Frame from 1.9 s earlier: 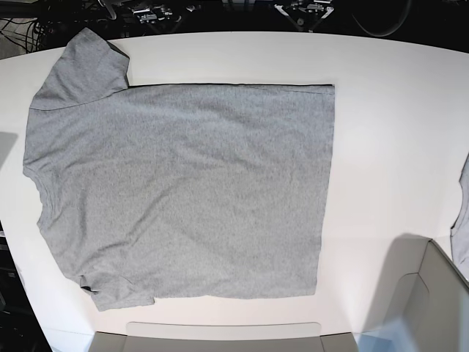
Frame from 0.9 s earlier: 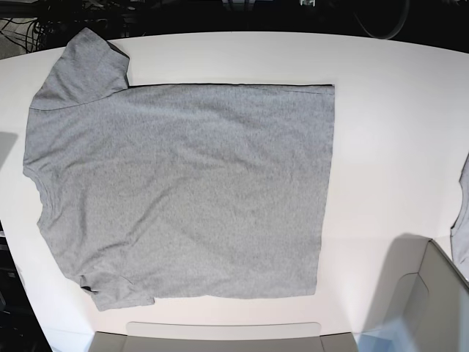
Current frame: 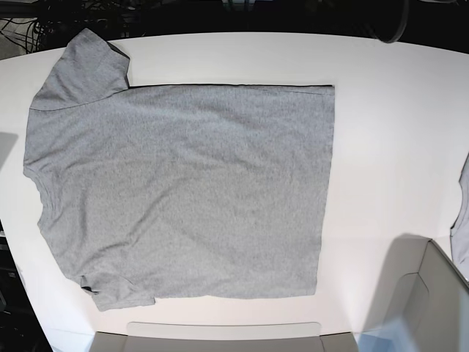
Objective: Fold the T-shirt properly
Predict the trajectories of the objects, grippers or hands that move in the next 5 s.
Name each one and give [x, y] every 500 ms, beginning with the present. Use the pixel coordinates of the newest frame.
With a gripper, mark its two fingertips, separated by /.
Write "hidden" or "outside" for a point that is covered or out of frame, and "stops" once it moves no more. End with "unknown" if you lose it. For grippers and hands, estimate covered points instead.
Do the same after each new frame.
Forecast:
grey T-shirt: [174, 185] [174, 185] [174, 185] [174, 185] [174, 185] [174, 185] [174, 185] [174, 185] [178, 181] [184, 175] [191, 169]
robot's left gripper: outside [327, 24]/[322, 24] [326, 28]/[321, 27] [327, 32]/[322, 32] [328, 31]/[322, 31] [330, 37]/[325, 36] [345, 72]/[332, 73] [336, 76]/[327, 80] [321, 78]/[312, 81] [311, 84]/[310, 85] [348, 69]/[347, 70]
robot's right gripper: [132, 5]/[127, 5] [70, 28]/[61, 24] [40, 54]/[32, 48] [64, 73]/[57, 67] [54, 70]/[51, 62] [61, 82]/[58, 74] [72, 75]/[67, 68] [72, 75]/[67, 68] [73, 74]/[68, 68] [78, 68]/[78, 68] [68, 76]/[68, 76]

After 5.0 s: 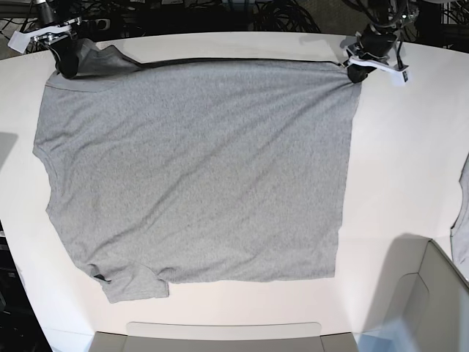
grey T-shirt: [191, 169] [197, 169] [203, 176] [206, 189] [206, 194] [205, 196] [204, 197] [204, 197] [207, 192] [212, 182] [215, 162]
robot's left gripper: [348, 69]/[347, 70] [356, 62]/[355, 62] [373, 101]/[372, 102] [357, 137]/[356, 138] [356, 157]/[355, 158] [350, 179]/[349, 180] [348, 175]/[343, 180] [362, 195]/[356, 200] [314, 164]/[313, 164] [324, 122]/[323, 122] [327, 80]/[327, 80]
robot's right gripper: [68, 76]/[68, 76] [82, 78]/[81, 78] [71, 110]/[70, 110] [64, 152]/[63, 152] [63, 165]/[62, 165] [70, 183]/[69, 183] [72, 189]/[65, 188] [62, 207]/[52, 206] [82, 161]/[80, 161] [83, 136]/[80, 137] [71, 111]/[68, 111]

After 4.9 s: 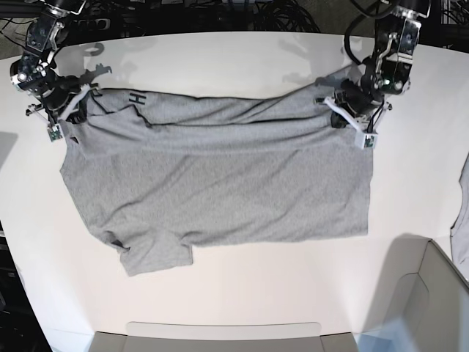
grey T-shirt: [217, 169] [208, 133] [206, 132] [204, 131] [204, 131] [204, 131] [202, 127] [198, 122] stops
robot's left gripper: [328, 90]/[328, 90] [334, 47]/[334, 47] [340, 71]/[331, 70] [356, 76]/[347, 76] [363, 119]/[351, 119] [362, 142]/[350, 143] [361, 141]/[350, 143] [361, 138]/[350, 139] [356, 135]/[345, 137] [356, 136]/[345, 138] [353, 168]/[338, 170]
robot's right gripper: [77, 115]/[75, 115] [54, 102]/[51, 103] [54, 106]/[51, 106] [54, 109]/[51, 109] [26, 149]/[23, 149] [108, 199]/[105, 199] [89, 144]/[86, 145] [73, 205]/[56, 209] [104, 194]/[85, 197] [106, 200]/[89, 199] [107, 201]/[89, 199]

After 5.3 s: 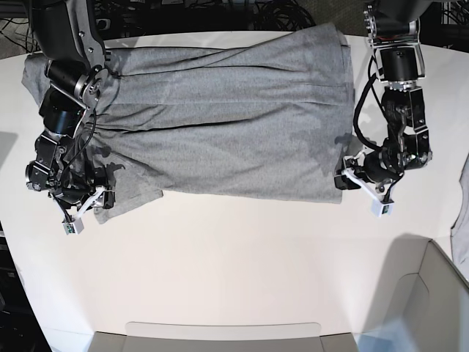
grey T-shirt: [198, 122] [198, 122] [198, 122] [205, 137] [212, 156] [214, 151] [212, 141] [215, 135] stops
robot's left gripper: [346, 175]/[332, 175] [334, 187]/[321, 186] [326, 170]/[325, 170] [346, 194]/[345, 194] [364, 230]/[362, 230] [361, 194]/[359, 194] [366, 169]/[365, 169] [375, 148]/[373, 148] [369, 123]/[367, 122] [376, 130]/[359, 125] [371, 125]/[352, 124]
robot's right gripper: [109, 200]/[92, 200] [111, 200]/[93, 200] [109, 201]/[106, 202] [103, 240]/[102, 240] [103, 266]/[102, 266] [92, 239]/[91, 239] [96, 204]/[95, 204] [79, 182]/[77, 182] [78, 150]/[77, 150] [92, 138]/[79, 143] [92, 138]/[77, 145]

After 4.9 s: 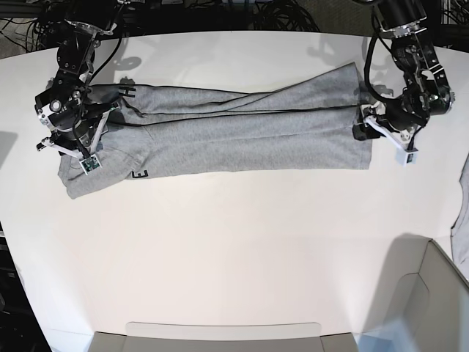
grey T-shirt: [215, 133] [215, 133] [214, 132] [241, 128] [237, 131] [219, 131] stops
robot's left gripper: [372, 128]/[352, 126] [357, 126]/[339, 122] [343, 107]/[342, 106] [393, 121]/[392, 121] [364, 142]/[362, 141] [294, 152]/[292, 151] [271, 135]/[268, 135] [274, 161]/[261, 161] [320, 132]/[318, 133] [315, 105]/[313, 105] [287, 120]/[284, 120]
robot's right gripper: [93, 138]/[77, 145] [92, 138]/[77, 144] [88, 143]/[73, 148] [57, 144]/[41, 145] [58, 144]/[42, 145] stops

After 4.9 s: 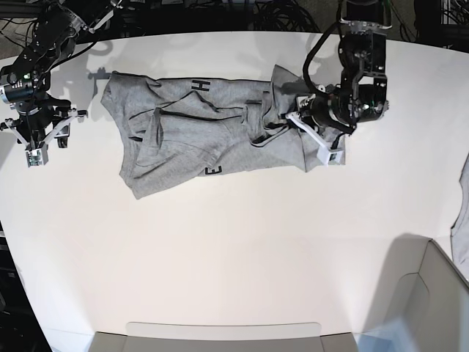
grey T-shirt: [218, 128] [218, 128] [218, 128] [219, 128] [224, 127] [229, 131] [195, 154] [185, 164] [201, 158] stops
robot's left gripper: [287, 117]/[285, 117] [250, 155]/[248, 155] [266, 139]/[264, 139] [262, 133]/[260, 133] [263, 129]/[261, 129] [267, 135]/[265, 135] [282, 133]/[280, 133] [303, 121]/[301, 121] [307, 122]/[305, 122] [308, 122]/[305, 122] [302, 126]/[300, 126]
robot's right gripper: [61, 144]/[45, 145] [64, 144]/[48, 145] [80, 158]/[69, 156] [121, 136]/[113, 134] [169, 134]/[161, 134] [181, 138]/[179, 138] [97, 175]/[95, 174] [152, 193]/[149, 192] [194, 175]/[188, 175] [257, 167]/[238, 172] [197, 213]/[178, 214]

